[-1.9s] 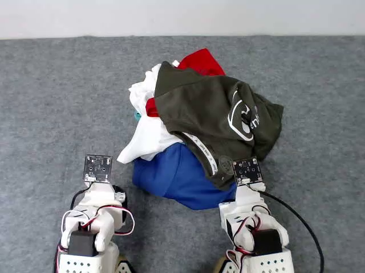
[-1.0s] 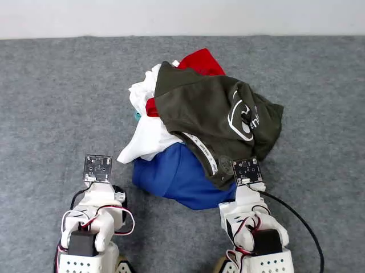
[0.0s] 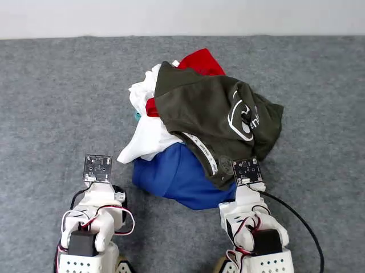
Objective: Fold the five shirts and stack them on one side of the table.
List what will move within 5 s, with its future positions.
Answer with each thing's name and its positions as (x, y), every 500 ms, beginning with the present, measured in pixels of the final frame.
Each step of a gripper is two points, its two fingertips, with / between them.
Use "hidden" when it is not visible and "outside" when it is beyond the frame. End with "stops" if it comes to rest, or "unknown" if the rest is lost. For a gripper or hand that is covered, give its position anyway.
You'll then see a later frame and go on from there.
dark olive shirt: (218, 118) (218, 118) (218, 118) (218, 118) (218, 118) (218, 118) (218, 118) (217, 114) (211, 113) (210, 116) (210, 116)
white shirt: (156, 117) (156, 117) (156, 117) (156, 117) (156, 117) (156, 118) (155, 116) (143, 101) (87, 88) (14, 111) (15, 131)
royal blue shirt: (185, 173) (185, 173) (185, 173) (185, 173) (185, 173) (185, 173) (184, 171) (168, 157) (113, 146) (46, 162) (42, 166)
red shirt: (190, 91) (190, 91) (190, 91) (190, 91) (190, 91) (190, 91) (190, 91) (188, 90) (182, 89) (180, 93) (180, 93)
left gripper: (105, 200)/(111, 200) (105, 200)/(111, 200) (106, 174)/(112, 172) (105, 152)/(120, 155) (111, 130)/(144, 156) (145, 132)/(174, 149) (153, 137)/(174, 147) (136, 115)/(141, 118) (64, 80)/(70, 83) outside outside

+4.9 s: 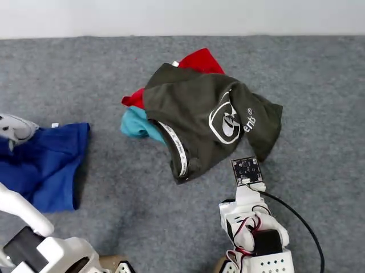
dark olive shirt: (210, 116) (210, 116) (210, 116) (209, 117) (209, 117) (209, 117) (209, 117) (209, 117) (207, 118) (154, 122) (100, 127)
white shirt: (16, 130) (12, 139) (10, 142) (10, 142) (10, 142) (10, 142) (10, 142) (10, 142) (10, 142) hidden hidden
red shirt: (180, 93) (180, 93) (180, 93) (180, 93) (180, 93) (180, 93) (180, 93) (180, 93) (180, 94) (174, 96) (167, 99)
teal shirt: (167, 114) (167, 114) (167, 114) (167, 115) (167, 116) (167, 116) (167, 116) (167, 116) (167, 116) (161, 113) (156, 110)
left gripper: outside (59, 115)/(109, 125) (102, 120)/(147, 132) (133, 133)/(167, 144) (132, 136)/(153, 143) (126, 129)/(138, 134) (123, 126)/(151, 132) (143, 131)/(175, 140) (152, 130)/(159, 133) (85, 105)/(92, 106) (18, 81)/(25, 80)

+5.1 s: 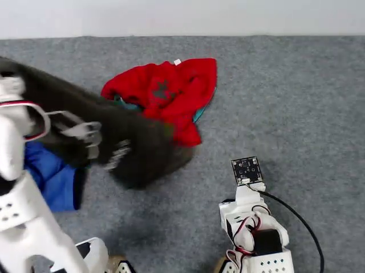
dark olive shirt: (90, 127) (59, 155) (53, 159) stops
red shirt: (166, 100) (163, 103) (163, 104) (163, 104) (161, 104) (159, 103) (151, 98) (63, 109) (27, 119) stops
left gripper: (5, 76)/(11, 75) outside outside (60, 116)/(114, 123) (77, 114)/(119, 120) (104, 111)/(127, 115) (113, 96)/(120, 98) (15, 61)/(23, 61) outside outside (34, 126)/(70, 129)

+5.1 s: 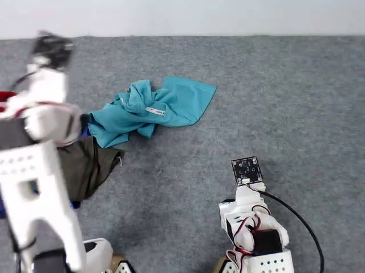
teal shirt: (152, 110) (152, 110) (154, 108) (175, 118) (177, 150) (165, 159) (160, 165) stops
left gripper: (51, 117)/(91, 121) (106, 117)/(129, 129) (125, 112)/(131, 114) (159, 126)/(165, 129) (144, 177)/(149, 180) (116, 181)/(126, 184) (109, 175)/(136, 180) (76, 163)/(112, 167) (62, 172)/(91, 176) (62, 175)/(88, 180) (62, 176)/(88, 180)
right gripper: (233, 202)/(238, 201) (233, 202)/(238, 201) (233, 202)/(238, 201) (233, 202)/(238, 201) (233, 202)/(238, 201) (235, 202)/(240, 200) (243, 198)/(248, 195) (254, 184)/(261, 180) (232, 167)/(246, 157) (209, 158)/(229, 146) (204, 157)/(220, 148)

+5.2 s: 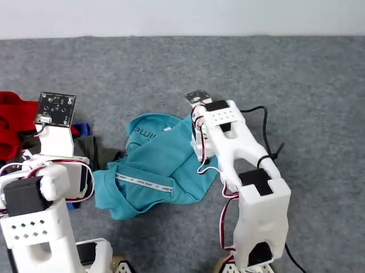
teal shirt: (159, 167) (159, 166) (170, 148) (181, 138) (191, 154) (198, 168) (198, 171) (197, 171) (196, 172) (199, 174) (211, 181)
left gripper: (62, 176)/(88, 180) (62, 176)/(88, 180) (62, 176)/(88, 180) (59, 177)/(86, 182) (66, 165)/(97, 173) (98, 143)/(129, 155) (156, 121)/(178, 134) (175, 127)/(191, 137) (164, 140)/(169, 144) (134, 168)/(140, 172) (110, 190)/(128, 199)
right gripper: (204, 158)/(218, 150) (208, 154)/(213, 151) (218, 101)/(223, 97) (219, 62)/(223, 55) (244, 105)/(248, 99) (260, 159)/(265, 154) (257, 196)/(263, 192) (259, 198)/(265, 194) (263, 185)/(269, 180) (273, 172)/(278, 167) (311, 172)/(318, 168)

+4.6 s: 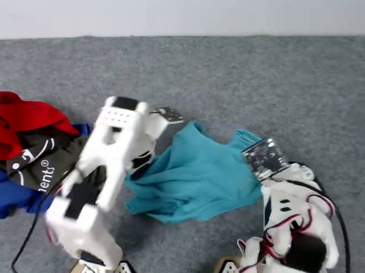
teal shirt: (200, 175) (214, 183) (215, 194) (216, 196) (215, 195) (214, 195) (214, 195) (214, 195) (213, 196) stops
left gripper: (129, 173)/(134, 177) (105, 195)/(127, 204) (113, 162)/(139, 172) (170, 140)/(190, 153) (197, 142)/(211, 154) (202, 144)/(216, 155) (204, 144)/(213, 152) (201, 146)/(208, 151) (182, 153)/(194, 161) (175, 154)/(191, 165) (189, 148)/(204, 158)
right gripper: (275, 169)/(281, 165) (320, 172)/(328, 168) (322, 200)/(340, 196) (321, 208)/(341, 206) (322, 210)/(341, 207) (322, 210)/(341, 208) (322, 210)/(341, 208) (322, 209)/(340, 207) (319, 204)/(332, 202) (320, 204)/(330, 201) (327, 209)/(336, 207)

